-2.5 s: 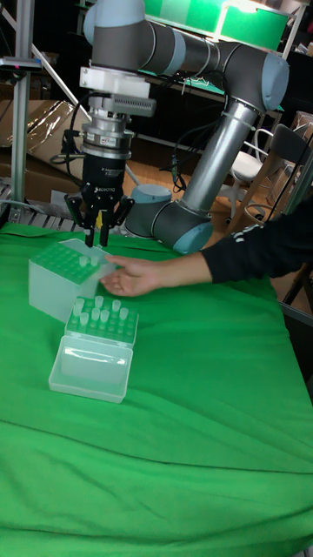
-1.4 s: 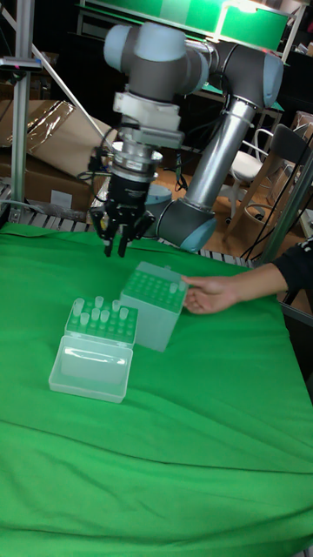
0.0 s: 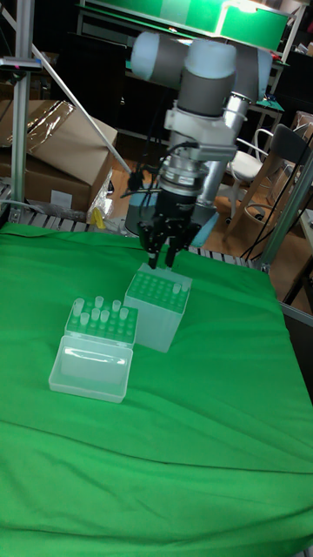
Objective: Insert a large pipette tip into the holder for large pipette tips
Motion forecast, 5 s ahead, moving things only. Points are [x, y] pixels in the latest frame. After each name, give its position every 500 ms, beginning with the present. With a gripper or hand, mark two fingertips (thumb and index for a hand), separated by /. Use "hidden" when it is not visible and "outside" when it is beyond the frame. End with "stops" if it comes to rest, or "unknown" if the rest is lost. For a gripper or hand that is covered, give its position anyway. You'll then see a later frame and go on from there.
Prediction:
black two-finger gripper: [152, 268]/[169, 266] [162, 276]/[179, 276] [171, 284]/[186, 284] [170, 289]/[186, 289] [172, 291]/[185, 292] [173, 292]/[186, 292] [174, 292]/[187, 293] [174, 290]/[188, 290] [172, 283]/[186, 284] [171, 283]/[184, 283] [171, 286]/[184, 286]

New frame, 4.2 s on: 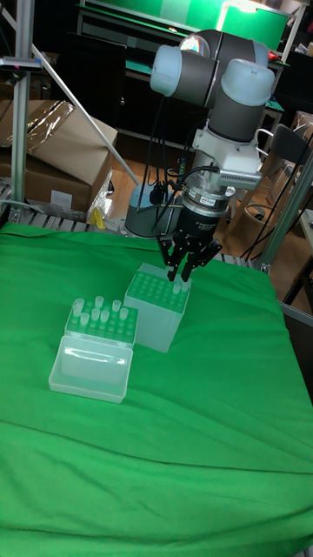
translucent tip box with green rack: [156, 307] [156, 307] [156, 307] [156, 307] [154, 307] [152, 306] [149, 302] [147, 296] [145, 290] [143, 287] [141, 290]
large clear pipette tip: [170, 310] [170, 310] [170, 310] [169, 309] [167, 307] [164, 305] [164, 292] [165, 277] [164, 260] [162, 250] [159, 253]
large clear pipette tip: [178, 307] [178, 307] [178, 307] [177, 307] [175, 307] [173, 306] [170, 303] [167, 298] [164, 293] [161, 292] [158, 299]
black two-finger gripper: [171, 280]/[185, 281] [171, 284]/[184, 284] [171, 288]/[183, 287] [171, 289]/[182, 288] [171, 286]/[181, 286] [171, 283]/[179, 283] [170, 269]/[179, 270] [170, 253]/[179, 254] [169, 235]/[177, 236] [167, 224]/[175, 225] [164, 228]/[172, 230]
human hand: outside outside outside outside outside outside outside [188, 287]/[180, 280] [187, 284]/[179, 278] [185, 281]/[176, 276] [182, 283]/[170, 279]

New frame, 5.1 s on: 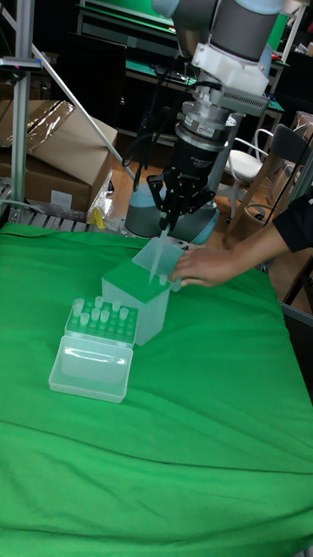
translucent tip box with green rack: [141, 291] [144, 294] [147, 297] [148, 299] stops
large clear pipette tip: [158, 254] [147, 248] [138, 249] [138, 256] [140, 261] [142, 265] [143, 271] [144, 277] [144, 279] [144, 281] [144, 282]
large clear pipette tip: [157, 301] [161, 306] [164, 309] stops
black two-finger gripper: [163, 229]/[171, 231] [152, 221]/[161, 223] [143, 222]/[152, 223] [142, 230]/[151, 231] [145, 236]/[154, 237] [148, 241]/[157, 243] [148, 247]/[157, 248] [149, 254]/[158, 255] [149, 255]/[158, 256] [149, 256]/[158, 257] [149, 258]/[159, 259]
human hand: [181, 284]/[169, 280] [188, 287]/[173, 284] [194, 291]/[177, 290] [209, 304]/[194, 304] [242, 329]/[231, 332] [274, 355]/[267, 360] [264, 348]/[257, 352] [251, 338]/[244, 342] [238, 333]/[231, 338] [224, 328]/[217, 335] [221, 318]/[212, 325]

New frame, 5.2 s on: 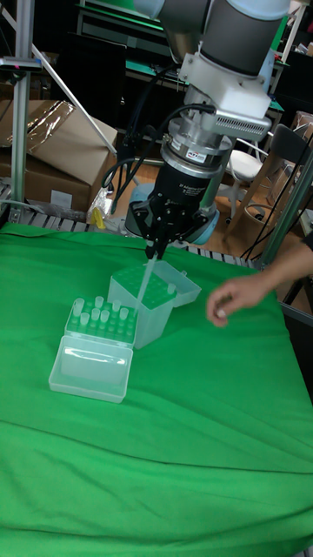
large clear pipette tip: [145, 283] [145, 285] [145, 285] [144, 286] [143, 288] [139, 298] [135, 313] [130, 329] [128, 335] stops
black two-finger gripper: [150, 258]/[159, 259] [150, 260]/[160, 261] [149, 261]/[159, 261] [148, 261]/[158, 262] [147, 263]/[157, 263] [146, 265]/[156, 266] [145, 269]/[156, 269] [143, 273]/[156, 272] [149, 274]/[160, 274] [158, 275]/[165, 275] [168, 275]/[178, 273]
human hand: [220, 314]/[210, 321] [171, 285]/[149, 282] [166, 288]/[142, 285] [166, 293]/[142, 290] [172, 300]/[150, 296] [199, 308]/[179, 305] [239, 316]/[221, 315] [279, 325]/[264, 325] [299, 332]/[286, 332] [306, 337]/[294, 338] [254, 317]/[252, 319]

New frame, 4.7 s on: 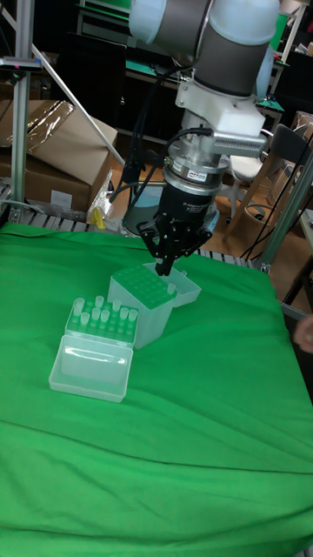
translucent tip box with green rack: [149, 301] [149, 302] [156, 308] [168, 317] [175, 323] stops
large clear pipette tip: [164, 309] [163, 310] [166, 316] [172, 327] [176, 333] stops
black two-finger gripper: [160, 275]/[166, 276] [173, 275]/[185, 272] [182, 283]/[196, 278] [189, 296]/[202, 292] [191, 305]/[205, 301] [188, 308]/[202, 304] [185, 312]/[199, 308] [183, 316]/[195, 312] [182, 318]/[193, 315] [182, 319]/[191, 316] [181, 316]/[190, 314]
human hand: [307, 338]/[296, 339] [219, 303]/[223, 306] [194, 296]/[199, 301] [211, 308]/[209, 315] [221, 316]/[215, 324] [229, 320]/[223, 328] [262, 339]/[260, 348] [295, 357]/[297, 368] outside outside outside

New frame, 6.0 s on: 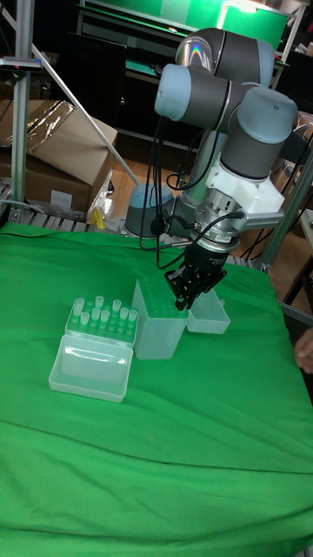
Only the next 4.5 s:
translucent tip box with green rack: [173, 317] [177, 318] [181, 320] [184, 321] stops
large clear pipette tip: [175, 328] [179, 322] [183, 317] [187, 311] [198, 268] [192, 262] [182, 266] [169, 273] [151, 287] [134, 302]
black two-finger gripper: [180, 310]/[188, 309] [185, 303]/[193, 302] [189, 296]/[198, 294] [194, 288]/[203, 287] [206, 247]/[216, 246] [201, 240]/[210, 240] [191, 243]/[200, 243] [177, 250]/[187, 250] [159, 265]/[169, 265] [141, 279]/[152, 279]
human hand: [298, 355]/[300, 366] [271, 342]/[276, 352] [245, 329]/[251, 339] [218, 316]/[226, 326] [219, 313]/[228, 324] [231, 309]/[233, 322] [246, 305]/[240, 319] [256, 303]/[244, 317] outside outside

